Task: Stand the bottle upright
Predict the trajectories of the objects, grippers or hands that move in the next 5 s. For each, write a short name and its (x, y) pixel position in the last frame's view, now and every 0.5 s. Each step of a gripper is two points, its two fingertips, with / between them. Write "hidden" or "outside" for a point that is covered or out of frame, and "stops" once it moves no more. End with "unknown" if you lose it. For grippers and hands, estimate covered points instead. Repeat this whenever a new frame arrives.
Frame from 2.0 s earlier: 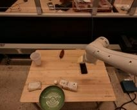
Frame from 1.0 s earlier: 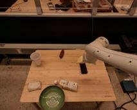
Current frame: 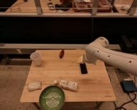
robot's right gripper: (93, 63)/(77, 63) (86, 60)/(72, 64) (76, 58)/(63, 68) (70, 59)/(59, 69) (60, 64)/(51, 76) (59, 66)/(51, 78) (57, 68)/(49, 80) (57, 70)/(49, 82) (57, 72)/(49, 84) (57, 72)/(50, 84) (57, 75)/(52, 85)

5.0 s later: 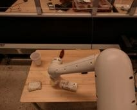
clear plastic bottle with white label: (67, 85) (67, 85) (67, 85) (67, 86) (66, 86) (65, 85) (61, 82) (58, 77) (57, 73) (58, 76) (59, 76)
robot's right gripper: (57, 75)/(52, 85) (58, 75)/(53, 83) (58, 73)/(52, 84) (59, 74)/(53, 87) (58, 78)/(55, 85) (57, 78)/(54, 84) (53, 70)/(49, 76) (55, 64)/(49, 68) (58, 61)/(52, 65) (59, 64)/(53, 68) (60, 64)/(54, 69)

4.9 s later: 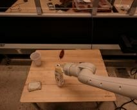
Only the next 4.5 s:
clear plastic bottle with white label: (60, 76) (58, 74) (58, 70) (55, 67) (53, 65) (52, 64) (51, 64) (51, 66) stops
robot's right gripper: (60, 64)/(55, 68) (58, 62)/(53, 67) (58, 58)/(53, 63) (56, 56)/(50, 60) (53, 54)/(48, 58) (52, 53)/(47, 56) (54, 51)/(44, 59) (55, 53)/(46, 60) (58, 54)/(48, 61) (61, 58)/(51, 61)

